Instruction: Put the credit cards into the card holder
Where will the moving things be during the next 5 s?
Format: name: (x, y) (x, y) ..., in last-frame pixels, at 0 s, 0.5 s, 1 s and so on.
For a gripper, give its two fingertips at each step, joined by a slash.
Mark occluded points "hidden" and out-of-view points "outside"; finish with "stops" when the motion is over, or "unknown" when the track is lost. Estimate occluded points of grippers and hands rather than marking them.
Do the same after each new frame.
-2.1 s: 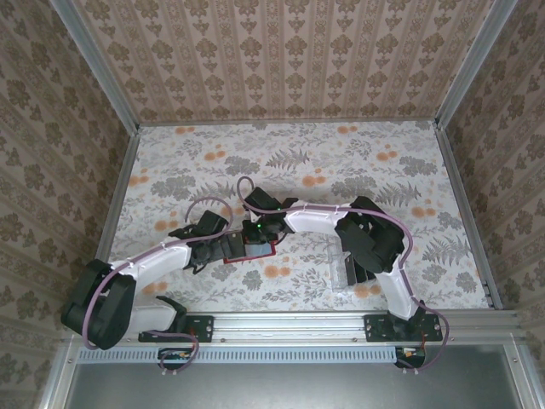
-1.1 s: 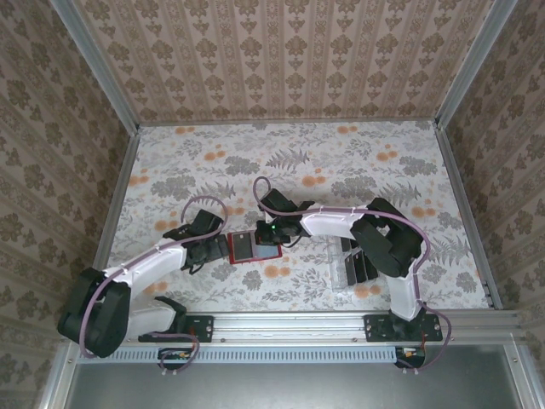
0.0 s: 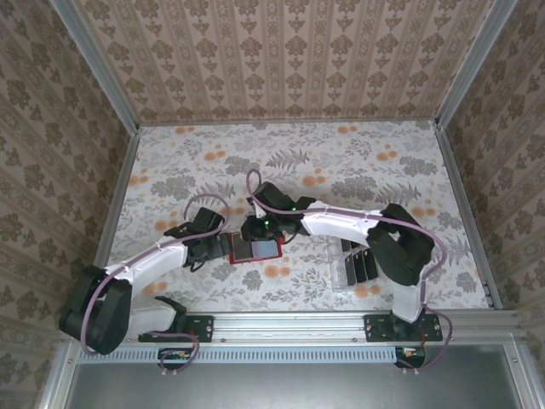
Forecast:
robot's right gripper: (245, 236)/(250, 236) (273, 252)/(282, 252) (271, 254)/(280, 254) (268, 253)/(277, 254) (267, 253)/(275, 253) (269, 252)/(278, 253) (270, 254)/(278, 255) (269, 254)/(277, 256) (267, 253)/(275, 254) stops

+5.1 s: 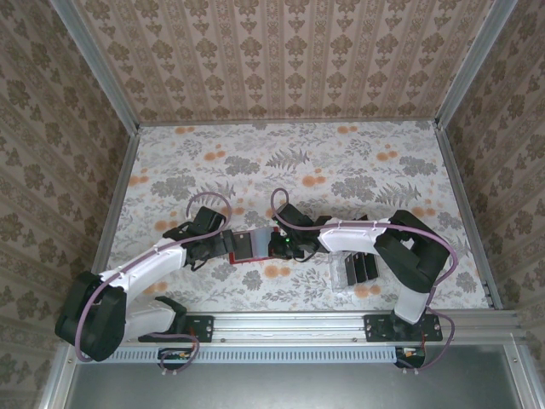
red card holder: (255, 245) (265, 243) (251, 251) (250, 251) (249, 249) (258, 235) (264, 233) stops
black credit card: (243, 246) (254, 237) (244, 241) hidden hidden (247, 228) (255, 237) stops
robot's left gripper: (199, 251)/(227, 242) (196, 249)/(225, 238) (193, 248)/(221, 235) (192, 249)/(220, 236) (191, 246)/(219, 233) (192, 246)/(219, 233) (200, 244)/(229, 234) (213, 238)/(241, 231) stops
robot's right gripper: (271, 253)/(271, 253) (250, 239)/(251, 240) (237, 247)/(247, 247) (232, 264)/(243, 262) (235, 281)/(246, 279) (261, 260)/(271, 258) (281, 238)/(292, 239) (282, 238)/(292, 239) (282, 237)/(292, 238) (281, 236)/(288, 238) (283, 235)/(284, 235)

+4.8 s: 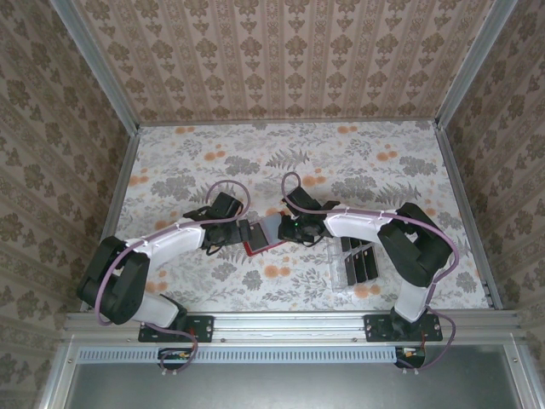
black credit card: (256, 237) (253, 238) (248, 239) stops
black credit card: hidden hidden hidden hidden hidden hidden (343, 238) (343, 237) (342, 235) (317, 223) (276, 227)
robot's left gripper: (214, 239)/(243, 233) (213, 238)/(242, 232) (206, 238)/(234, 228) (199, 237)/(227, 224) (201, 238)/(228, 225) (208, 243)/(237, 234) (214, 241)/(243, 234) (214, 242)/(243, 235) (214, 242)/(243, 234) (211, 239)/(241, 232) (211, 237)/(240, 231)
robot's right gripper: (282, 235)/(286, 236) (277, 234)/(277, 234) (260, 236)/(260, 236) (245, 248)/(251, 247) (243, 232)/(256, 230) (324, 238)/(339, 236) (343, 234)/(355, 233) (343, 233)/(348, 233) (343, 233)/(344, 232) (324, 219)/(324, 219) (276, 222)/(276, 222)

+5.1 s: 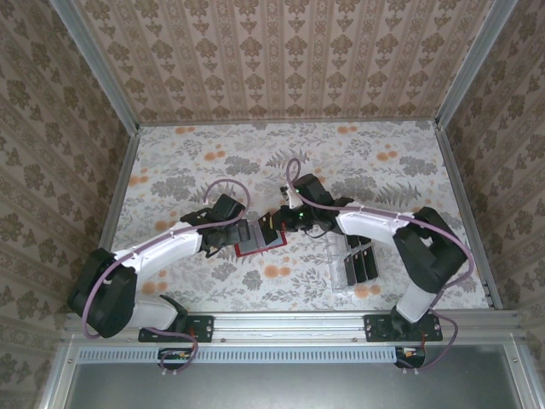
robot's left gripper: (211, 237)/(240, 231) (211, 238)/(241, 232) (217, 243)/(247, 240) (213, 247)/(242, 243) stops

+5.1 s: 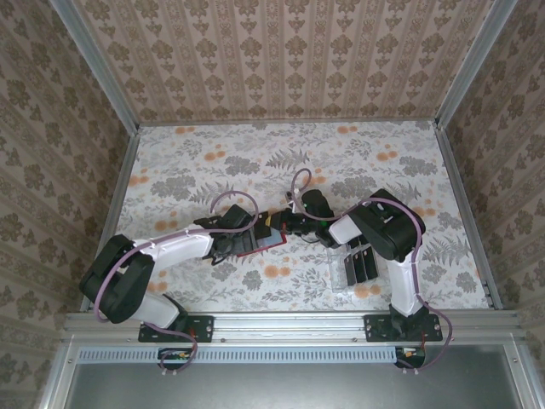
robot's left gripper: (213, 248)/(242, 243) (213, 248)/(242, 243) (213, 249)/(242, 243) (213, 249)/(242, 243) (213, 249)/(242, 243) (213, 249)/(242, 243) (213, 249)/(242, 243) (209, 248)/(238, 242) stops
robot's right gripper: (267, 222)/(267, 222) (267, 220)/(268, 220) (267, 223)/(267, 223) (265, 227)/(265, 228) (266, 230)/(267, 230) (265, 231)/(265, 231) (259, 231)/(262, 232) (263, 230)/(272, 233) (276, 229)/(285, 231) (280, 230)/(281, 230) (274, 234)/(274, 234)

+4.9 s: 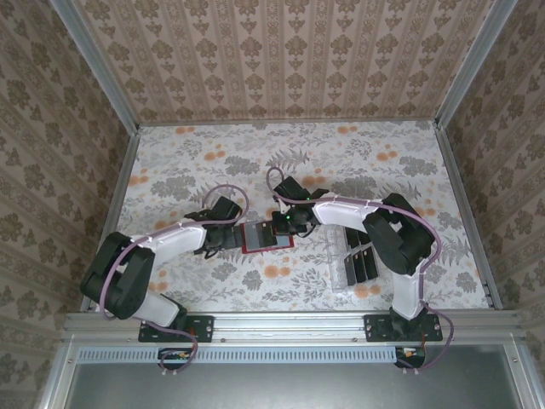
black credit card: (266, 234) (264, 235) (264, 235) (260, 235) (255, 236) stops
robot's left gripper: (205, 244)/(234, 239) (206, 244)/(235, 239) (207, 244)/(235, 239) (207, 244)/(236, 239) (207, 244)/(236, 239) (207, 244)/(236, 239) (207, 244)/(236, 239) (207, 244)/(236, 239) (207, 244)/(236, 239) (205, 238)/(234, 232) (205, 233)/(234, 226)
robot's right gripper: (275, 232)/(275, 232) (270, 235)/(271, 235) (277, 231)/(278, 231) (269, 230)/(269, 230) (258, 231)/(258, 231) (260, 231)/(261, 231) (267, 232)/(267, 232) (261, 237)/(261, 237) (259, 237)/(262, 237) (270, 239)/(276, 239) (271, 233)/(282, 233)

